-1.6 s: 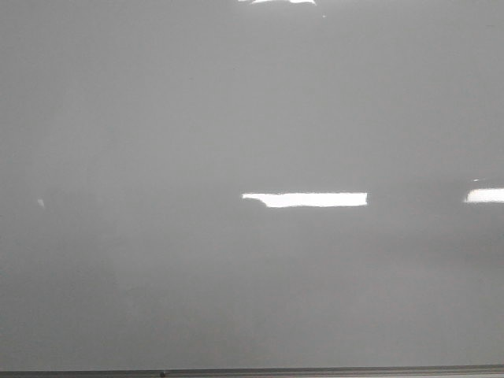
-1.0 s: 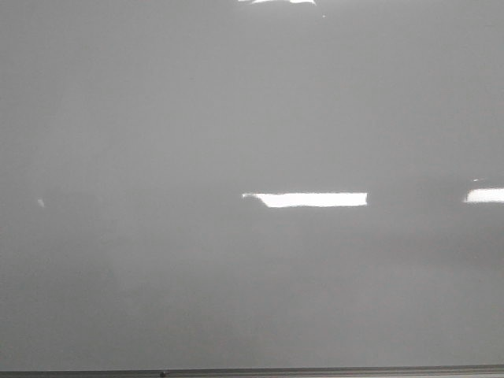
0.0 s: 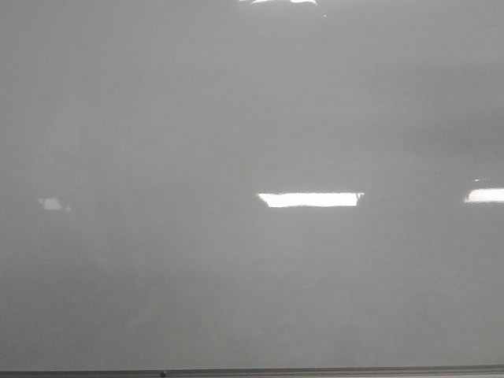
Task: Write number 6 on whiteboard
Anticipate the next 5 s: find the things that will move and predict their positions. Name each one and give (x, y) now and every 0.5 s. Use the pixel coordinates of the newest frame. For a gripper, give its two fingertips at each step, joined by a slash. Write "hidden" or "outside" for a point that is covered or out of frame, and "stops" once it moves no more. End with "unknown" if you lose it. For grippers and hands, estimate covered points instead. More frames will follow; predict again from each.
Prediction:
left gripper: outside outside outside outside outside outside outside outside outside (143, 129)/(164, 112) (155, 131)/(177, 114)
right gripper: outside outside outside outside outside outside outside outside outside (369, 101)/(346, 55) (309, 93)/(294, 53)

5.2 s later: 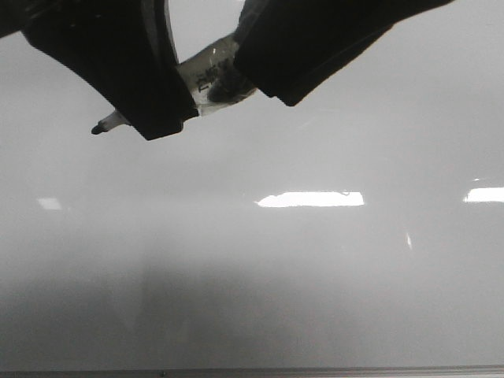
white marker with black tip and taped magnet: (205, 72) (206, 72) (296, 39) (431, 55) (482, 48) (443, 29) (408, 45) (405, 89) (391, 102) (435, 80) (492, 68)
left gripper: (165, 133)/(187, 116) (167, 134)/(189, 116) (79, 52)/(91, 40) outside outside outside outside outside outside outside outside
right gripper: (264, 87)/(254, 51) (264, 63)/(248, 33) (355, 33)/(340, 10) outside (502, 28)/(499, 12) (468, 31)/(464, 12) (428, 60)/(411, 47) (430, 117)/(407, 103) (418, 138)/(399, 119) outside outside

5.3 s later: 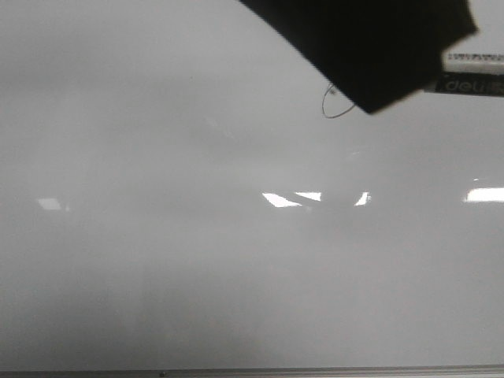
white marker with black tip and taped magnet: (492, 76) (494, 82) (490, 90) (276, 46) (98, 10) hidden hidden (3, 57) stops
left gripper: (402, 96)/(461, 36) (502, 141)/(502, 82) (495, 125)/(465, 103) (258, 64)/(231, 51) (61, 14)/(35, 6) outside outside (6, 98)/(0, 83) outside outside outside

